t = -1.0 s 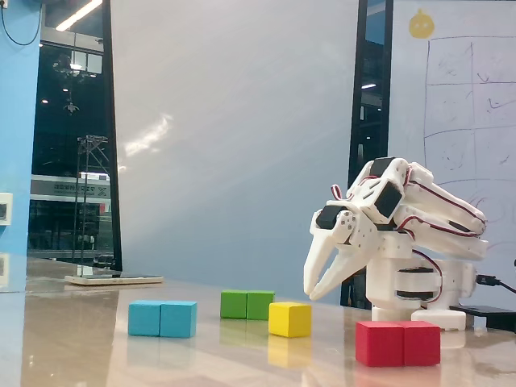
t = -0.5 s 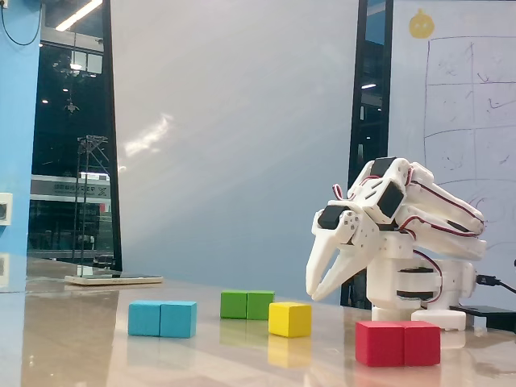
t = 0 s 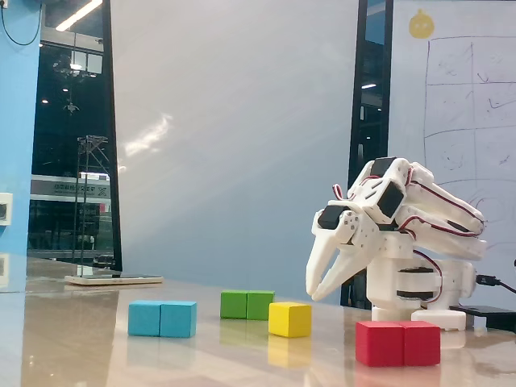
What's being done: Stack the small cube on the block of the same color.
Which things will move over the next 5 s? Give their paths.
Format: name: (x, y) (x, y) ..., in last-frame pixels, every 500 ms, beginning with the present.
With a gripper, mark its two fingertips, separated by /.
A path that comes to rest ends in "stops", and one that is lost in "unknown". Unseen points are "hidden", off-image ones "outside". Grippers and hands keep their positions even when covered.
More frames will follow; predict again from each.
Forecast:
gripper: (311, 288)/(311, 288) (311, 288)/(311, 288) (311, 288)/(311, 288) (306, 242)/(306, 242) (292, 177)/(292, 177) (266, 199)/(266, 199) (288, 233)/(288, 233) (268, 235)/(268, 235) (279, 243)/(279, 243) (296, 245)/(296, 245) (281, 244)/(281, 244)

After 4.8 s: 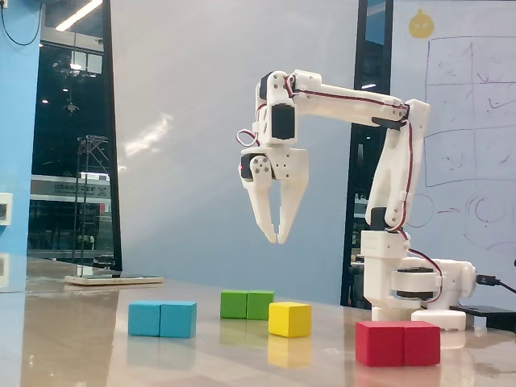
gripper: (268, 242)/(268, 242) (318, 246)/(318, 246) (293, 244)/(293, 244) (311, 251)/(311, 251) (306, 267)/(306, 267) (296, 272)/(296, 272) (294, 288)/(294, 288) (297, 286)/(297, 286) (315, 295)/(315, 295) (320, 300)/(320, 300) (320, 300)/(320, 300)

